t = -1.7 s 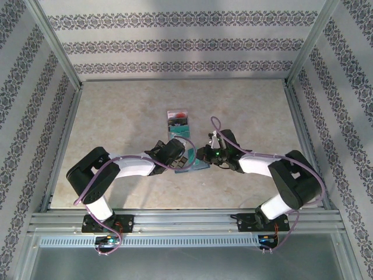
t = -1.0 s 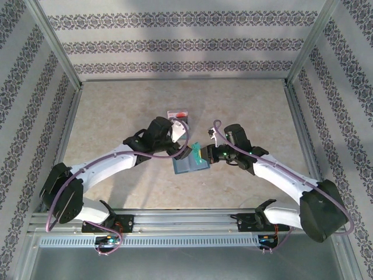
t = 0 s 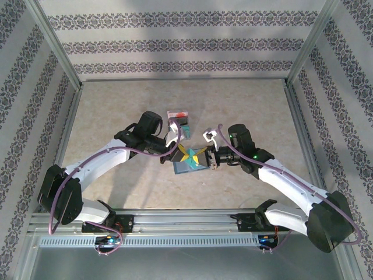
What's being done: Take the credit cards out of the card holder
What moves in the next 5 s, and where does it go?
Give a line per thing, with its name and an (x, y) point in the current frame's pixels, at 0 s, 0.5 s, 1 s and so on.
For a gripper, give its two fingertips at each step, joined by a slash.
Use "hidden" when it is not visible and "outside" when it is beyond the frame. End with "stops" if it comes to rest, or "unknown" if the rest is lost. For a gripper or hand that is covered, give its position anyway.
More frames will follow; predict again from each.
teal credit card: (192, 159) (192, 148) (192, 143) (193, 141) (191, 144) (186, 151) (184, 152) (184, 145) (183, 129) (182, 122) (181, 126)
robot's left gripper: (189, 156)/(189, 156) (185, 148)/(185, 148) (186, 141)/(186, 141) (185, 138)/(185, 140) (182, 125)/(186, 138) (187, 132)/(187, 144) (186, 144)/(185, 150) (185, 145)/(185, 145) (182, 123)/(182, 123) (183, 120)/(183, 120) (183, 124)/(183, 124)
robot's right gripper: (193, 157)/(194, 156) (198, 153)/(204, 145) (195, 147)/(197, 143) (195, 146)/(195, 146) (196, 149)/(196, 148) (191, 155)/(191, 155) (189, 156)/(189, 156) (189, 158)/(195, 150) (202, 150)/(217, 143) (218, 143)/(238, 143) (222, 142)/(242, 144)

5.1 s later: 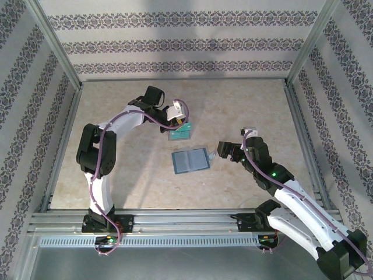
robot's left gripper: (182, 125)/(182, 125) (180, 124)/(180, 124) (181, 125)/(181, 125) (181, 126)/(181, 126) (181, 125)/(181, 125) (180, 124)/(180, 124) (180, 124)/(181, 127) (178, 124)/(178, 128) (161, 116)/(171, 133) (127, 125)/(147, 134) (105, 133)/(127, 133)
robot's right gripper: (222, 143)/(242, 144) (223, 143)/(243, 145) (224, 143)/(244, 144) (224, 143)/(244, 145) (224, 144)/(243, 145) (224, 143)/(244, 145) (224, 144)/(244, 145) (224, 143)/(245, 145) (227, 142)/(247, 144) (231, 137)/(252, 139) (240, 131)/(262, 133)

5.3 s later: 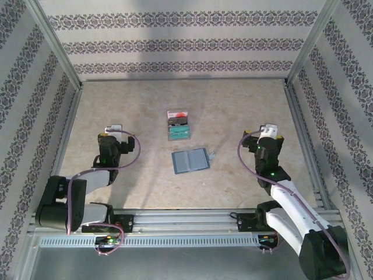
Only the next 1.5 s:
robot's right gripper: (251, 131)/(273, 135) (252, 132)/(274, 136) (246, 131)/(267, 133) (242, 124)/(262, 124)

